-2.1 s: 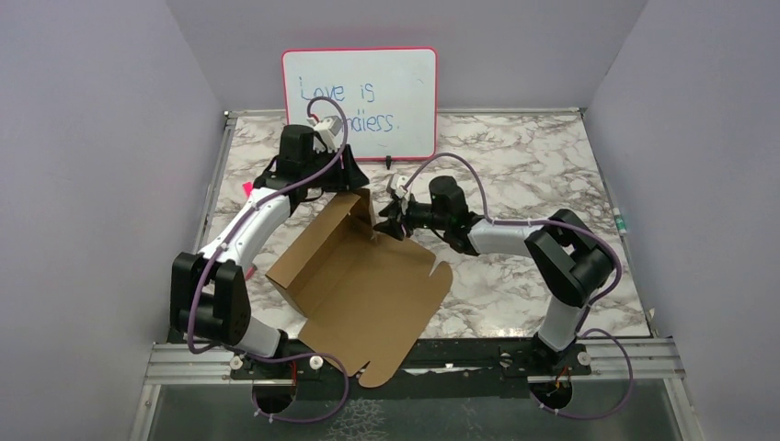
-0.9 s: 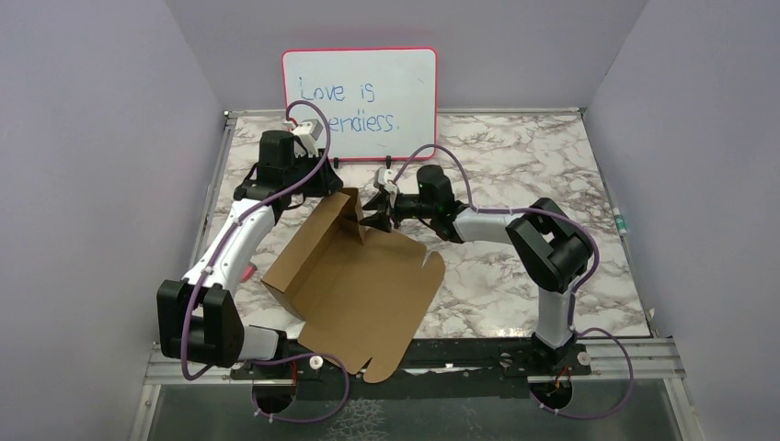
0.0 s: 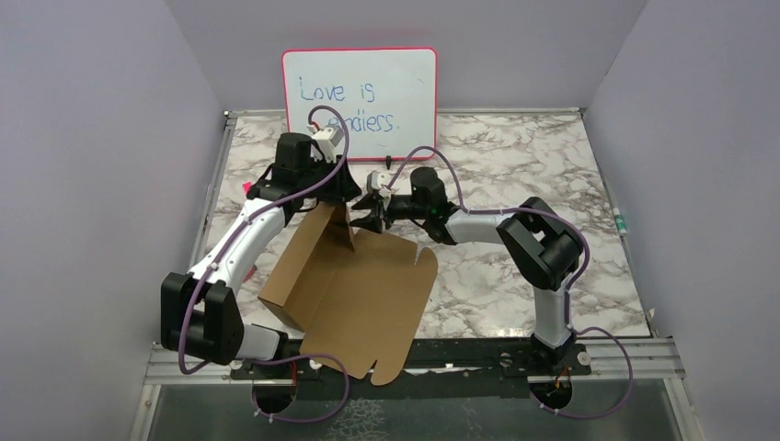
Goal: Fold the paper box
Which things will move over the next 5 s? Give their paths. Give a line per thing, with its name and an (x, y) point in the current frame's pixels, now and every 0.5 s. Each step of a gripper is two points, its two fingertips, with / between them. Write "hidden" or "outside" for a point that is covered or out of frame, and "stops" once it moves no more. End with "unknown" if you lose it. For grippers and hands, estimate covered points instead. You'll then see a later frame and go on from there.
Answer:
brown cardboard box: (349, 291) (346, 289) (349, 289) (355, 286) (356, 279) (352, 276) (340, 273) (336, 274) (345, 279) stops
robot's left gripper: (352, 189)/(360, 190) (286, 181)/(311, 179) (315, 201)/(328, 200) (346, 196)/(357, 197) (332, 191)/(348, 191) (326, 186)/(340, 184) (331, 185)/(344, 183) (350, 188)/(359, 185) (373, 186)/(383, 185) (371, 195)/(384, 192) (364, 189)/(378, 187)
robot's right gripper: (349, 225)/(350, 211) (346, 230)/(346, 216) (346, 231)/(346, 217) (361, 233)/(363, 219) (359, 220)/(361, 209) (353, 208)/(358, 194) (344, 215)/(348, 197) (355, 221)/(359, 207) (374, 218)/(379, 205) (379, 226)/(386, 212) (373, 221)/(379, 208)

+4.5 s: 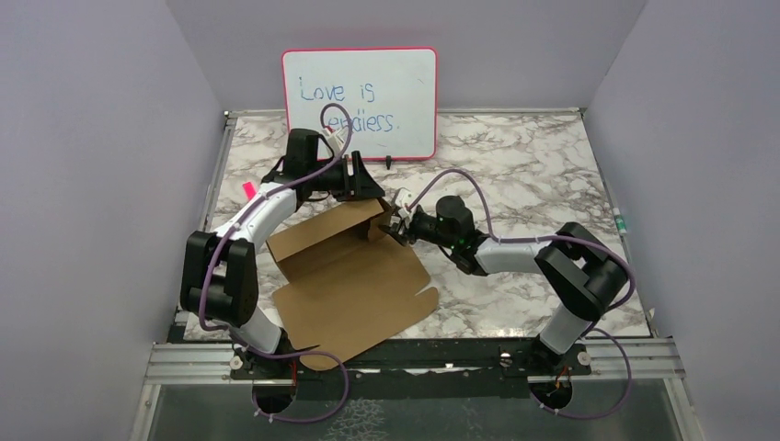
brown cardboard box: (351, 281) (349, 280) (351, 278) (356, 276) (361, 273) (364, 271) (363, 268) (362, 266) (364, 264) (370, 261) (376, 261)
robot's left gripper: (371, 194)/(384, 192) (364, 189)/(378, 187) (365, 188)/(378, 186) (364, 186)/(378, 185) (379, 186)/(394, 186) (388, 193)/(403, 191) (359, 188)/(378, 184) (360, 189)/(378, 185) (361, 188)/(378, 184) (364, 185)/(380, 180) (365, 192)/(382, 186)
robot's right gripper: (379, 226)/(386, 212) (372, 221)/(378, 208) (368, 216)/(374, 206) (366, 212)/(373, 204) (383, 208)/(389, 203) (395, 215)/(402, 210) (384, 210)/(393, 203) (377, 206)/(389, 194) (369, 206)/(378, 194) (380, 196)/(386, 191) (402, 203)/(407, 199)

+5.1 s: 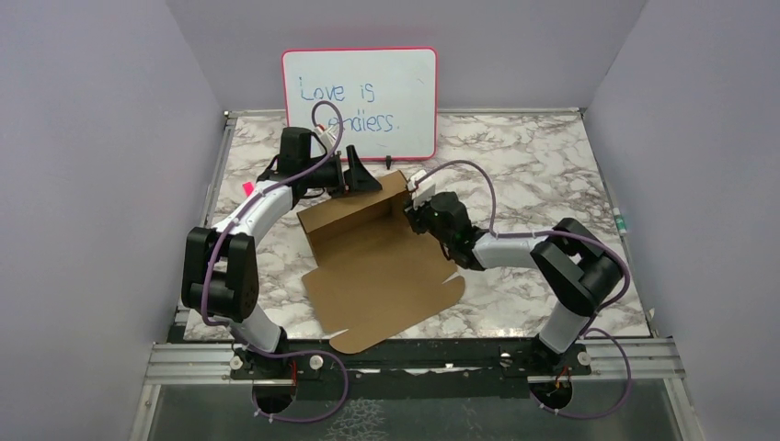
brown cardboard box: (377, 262) (378, 262) (380, 262) (392, 261) stops
robot's right gripper: (404, 208)/(411, 204) (396, 201)/(405, 195) (396, 193)/(403, 188) (402, 186)/(405, 185) (404, 198)/(415, 192) (401, 194)/(407, 190) (404, 193)/(410, 189) (403, 181)/(415, 176) (408, 177)/(411, 176) (411, 191)/(422, 186) (410, 191)/(414, 189)

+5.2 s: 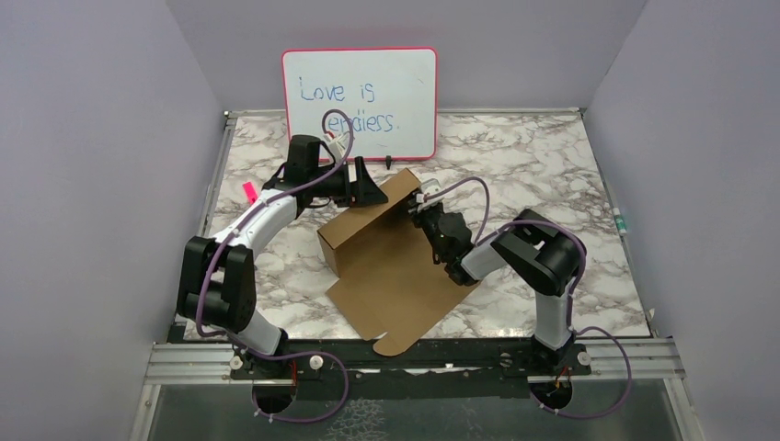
brown cardboard box: (397, 261) (397, 261) (397, 261) (397, 261) (401, 256) (407, 249) (391, 229) stops
robot's left gripper: (371, 201)/(388, 198) (353, 190)/(377, 191) (360, 196)/(391, 212) (370, 195)/(394, 215) (368, 197)/(370, 199) (351, 188)/(352, 188) (339, 226)/(339, 226) (345, 240)/(353, 239) (304, 202)/(338, 194) (289, 198)/(325, 197) (285, 193)/(322, 193)
robot's right gripper: (408, 192)/(416, 188) (421, 201)/(447, 191) (462, 222)/(492, 218) (484, 230)/(514, 229) (491, 230)/(519, 231) (498, 220)/(528, 219) (481, 213)/(514, 207) (455, 207)/(485, 195) (433, 195)/(462, 181) (399, 189)/(425, 175) (408, 191)/(412, 188)

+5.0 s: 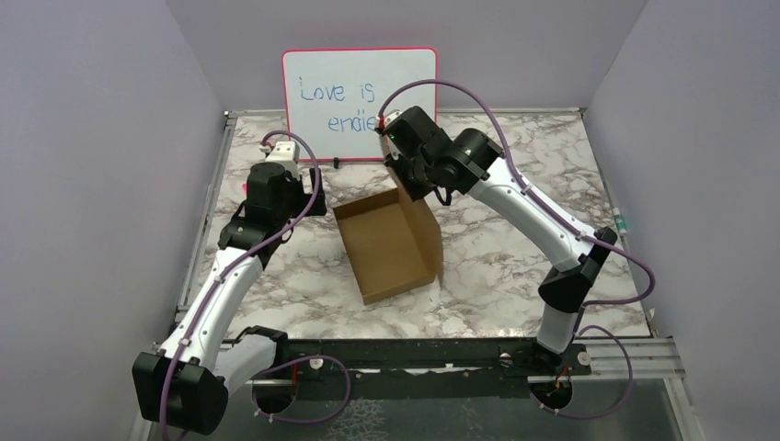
brown cardboard box: (390, 231) (396, 230) (396, 228) (396, 228) (396, 228) (396, 228) (396, 228) (402, 229) (400, 227) (401, 223) (401, 219)
robot's left gripper: (285, 193)/(322, 193) (284, 191)/(322, 192) (293, 190)/(329, 196) (296, 190)/(331, 200) (295, 182)/(331, 201) (305, 180)/(333, 201) (320, 181)/(335, 196) (328, 192)/(334, 198) (336, 199)/(336, 199) (342, 192)/(342, 192) (347, 183)/(347, 183)
robot's right gripper: (408, 191)/(412, 188) (403, 184)/(403, 183) (402, 179)/(403, 177) (418, 184)/(423, 160) (460, 208)/(474, 177) (467, 200)/(482, 174) (460, 198)/(467, 186) (463, 191)/(465, 188) (458, 192)/(459, 191) (460, 184)/(460, 183) (459, 183)/(459, 183)

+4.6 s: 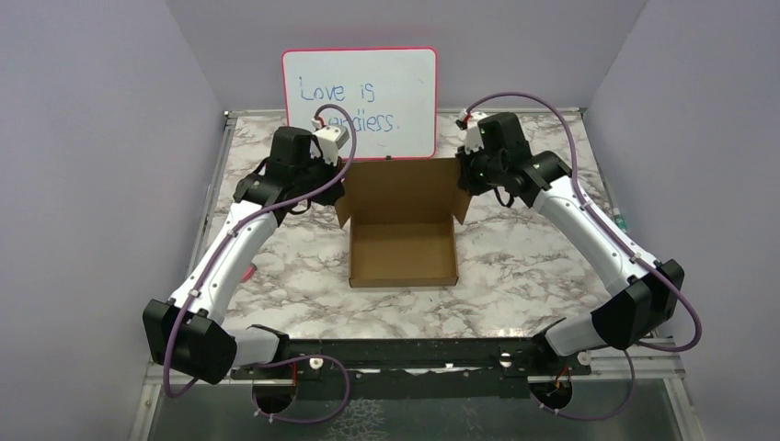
brown cardboard box: (402, 222) (401, 218) (400, 215) (402, 220) (404, 234) (405, 236) (405, 241) stops
robot's left gripper: (343, 191)/(343, 191) (347, 182)/(348, 182) (349, 180)/(349, 180) (348, 188)/(348, 188) (350, 205)/(351, 205) (352, 221)/(356, 220) (335, 246)/(354, 245) (301, 222)/(334, 226) (316, 208)/(348, 212) (329, 246)/(351, 248) (335, 267)/(355, 262)
robot's right gripper: (461, 184)/(461, 184) (458, 182)/(459, 182) (456, 177)/(457, 177) (454, 179)/(455, 179) (457, 198)/(459, 198) (457, 215)/(460, 215) (456, 224)/(475, 225) (471, 209)/(496, 208) (460, 209)/(484, 207) (461, 245)/(483, 242) (459, 259)/(478, 259)

